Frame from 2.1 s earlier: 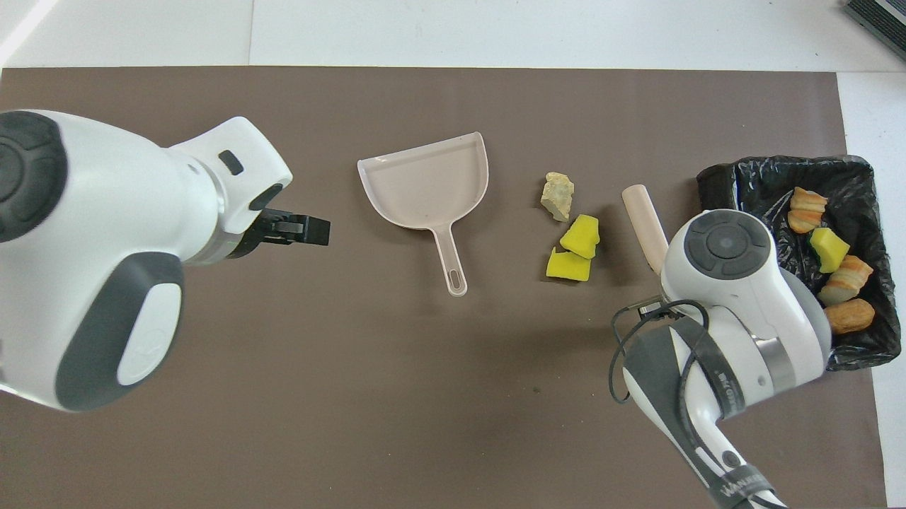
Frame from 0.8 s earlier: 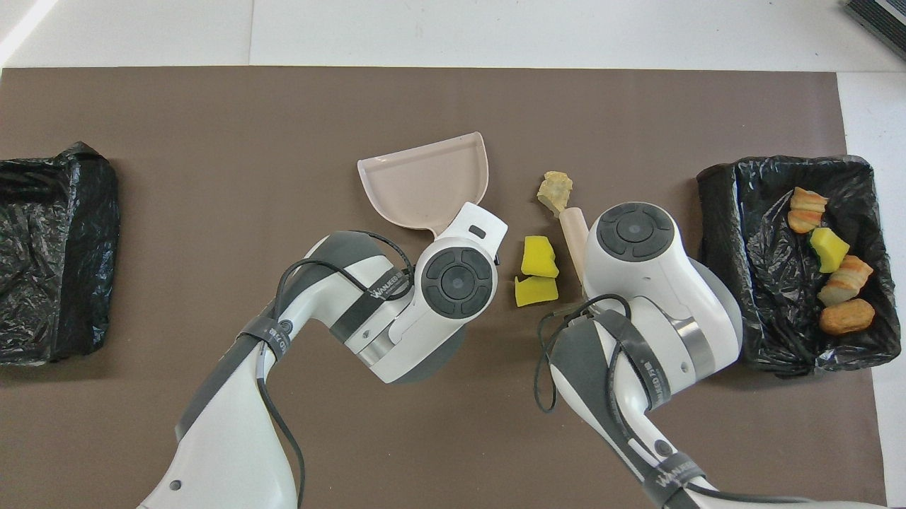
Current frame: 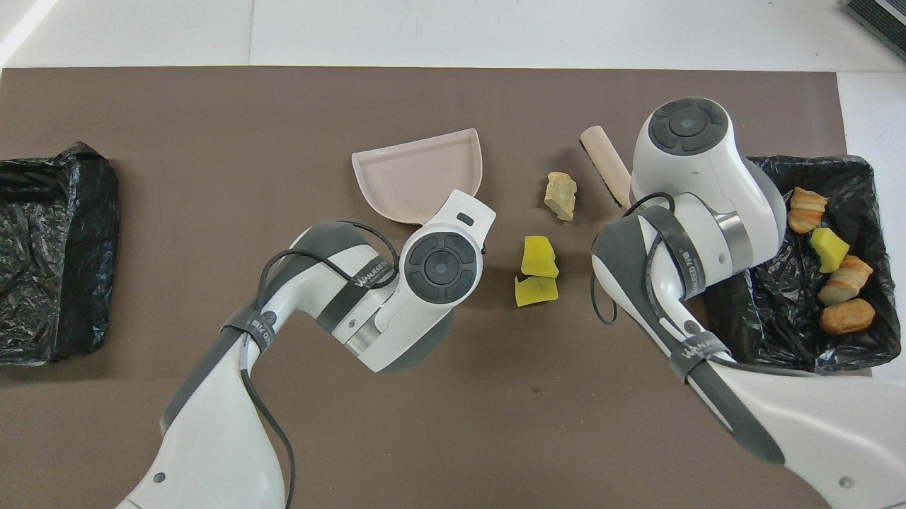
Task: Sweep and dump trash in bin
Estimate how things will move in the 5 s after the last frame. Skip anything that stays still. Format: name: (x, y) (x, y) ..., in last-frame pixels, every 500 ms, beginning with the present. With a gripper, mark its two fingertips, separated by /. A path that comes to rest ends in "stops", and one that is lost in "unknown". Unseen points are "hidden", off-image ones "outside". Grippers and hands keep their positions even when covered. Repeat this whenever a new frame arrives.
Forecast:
pale pink dustpan: (420, 188) (349, 148) (321, 166) (312, 204) (332, 256) (341, 258) (370, 263) (384, 264) stops
beige hand brush: (640, 209) (623, 216) (614, 253) (595, 295) (567, 321) (556, 318) (502, 335) (475, 306) (560, 257) (553, 259) (490, 274)
yellow and green sponge piece: (538, 256) (538, 256) (527, 266) (519, 272) (508, 270) (497, 269) (459, 264) (426, 254) (414, 248) (413, 247) (393, 245)
yellow sponge piece: (535, 291) (535, 291) (535, 298) (534, 302) (529, 298) (519, 295) (464, 298) (421, 290) (406, 284) (406, 283) (395, 281)
crumpled beige scrap: (561, 195) (561, 195) (546, 219) (536, 234) (530, 228) (524, 224) (506, 225) (503, 225) (503, 225) (486, 236) (444, 245)
robot's left gripper: (439, 244)/(422, 247) (343, 211)/(324, 210) (250, 233)/(234, 221) (237, 266)/(232, 249) (256, 267)/(255, 249) (295, 277)/(293, 259) (300, 282)/(299, 265) (312, 283)/(310, 266) stops
robot's right gripper: (655, 229)/(641, 237) (642, 236)/(630, 244) (637, 310)/(623, 318) (611, 357)/(596, 361) (578, 356)/(563, 357) (561, 349)/(547, 351) (496, 378)/(482, 380) (441, 369)/(426, 369) (577, 303)/(561, 307) (595, 289)/(582, 297) (512, 325)/(498, 329)

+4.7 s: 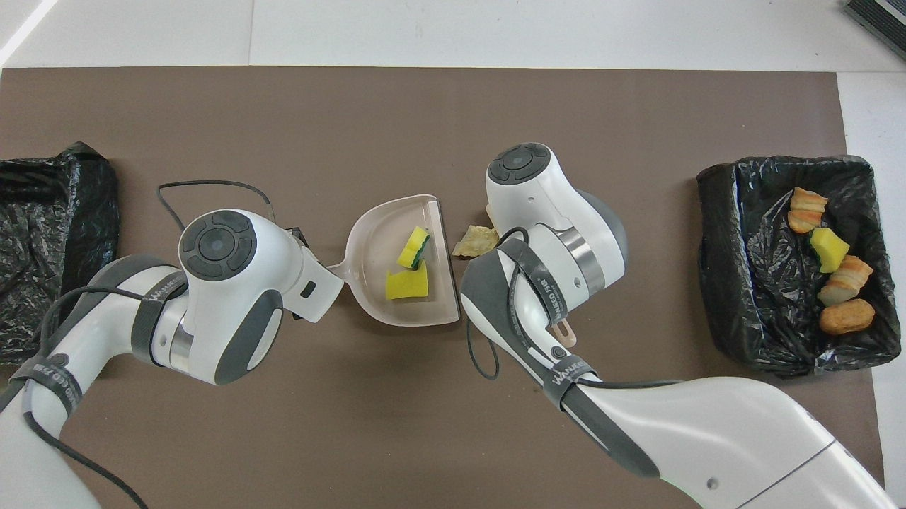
pale pink dustpan: (391, 262) (387, 262) (376, 255) (347, 239) (273, 225) (144, 237) (57, 247) (17, 240) hidden hidden hidden
beige hand brush: (527, 269) (463, 278) (470, 293) (503, 331) (482, 374) (451, 405) (443, 412) stops
yellow and green sponge piece: (413, 247) (377, 243) (359, 235) (326, 219) (253, 203) (129, 211) hidden hidden hidden hidden hidden
yellow sponge piece: (406, 283) (386, 280) (370, 274) (339, 260) (264, 247) (138, 257) hidden hidden hidden hidden hidden
crumpled beige scrap: (477, 242) (418, 248) (396, 242) (366, 225) (294, 210) (170, 221) (77, 233) (22, 231) hidden hidden hidden
robot's left gripper: (313, 285)/(310, 268) (312, 287)/(309, 270) (308, 286)/(305, 269) (261, 264)/(258, 247) (167, 243)/(166, 224) (43, 253)/(45, 233) outside outside outside outside outside
robot's right gripper: (559, 307)/(545, 314) (472, 340)/(457, 343) (486, 349)/(470, 350) (540, 389)/(521, 390) (483, 444)/(466, 445) (460, 454)/(444, 455) (458, 459)/(443, 460) (460, 457)/(439, 458) (472, 445)/(418, 447) (500, 354)/(447, 352) (608, 253)/(554, 253)

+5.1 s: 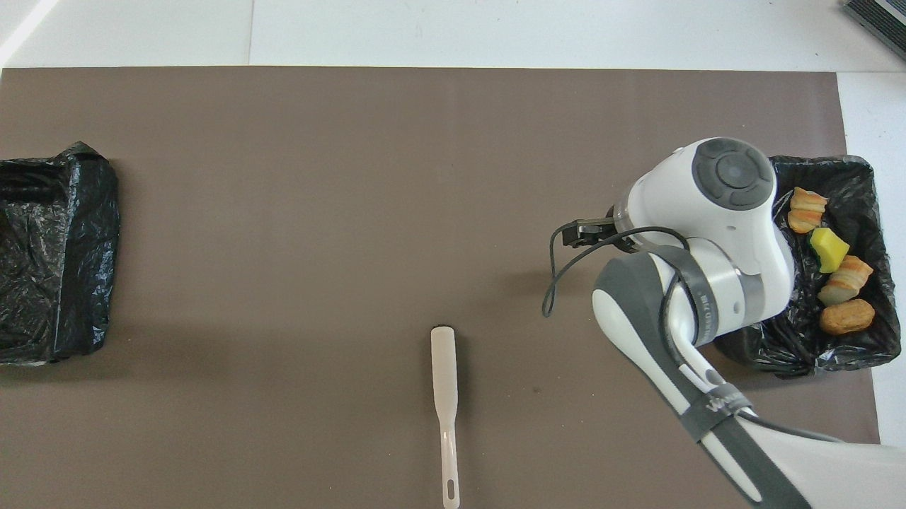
pale pink dustpan: hidden hidden (47, 254) (184, 235) (266, 215) (374, 198) (429, 212) (447, 225) stops
robot's left gripper: outside outside outside (129, 277)/(117, 260) (283, 271)/(267, 262) (397, 275)/(379, 275) (462, 292)/(444, 294) (464, 276)/(420, 283) (380, 243)/(321, 248) (243, 231)/(179, 228) (178, 253)/(110, 248)
robot's right gripper: (631, 239)/(576, 241) (689, 221)/(626, 225) (803, 237)/(724, 237) (874, 252)/(788, 245) outside/(842, 252) outside/(875, 265) outside/(859, 270) stops

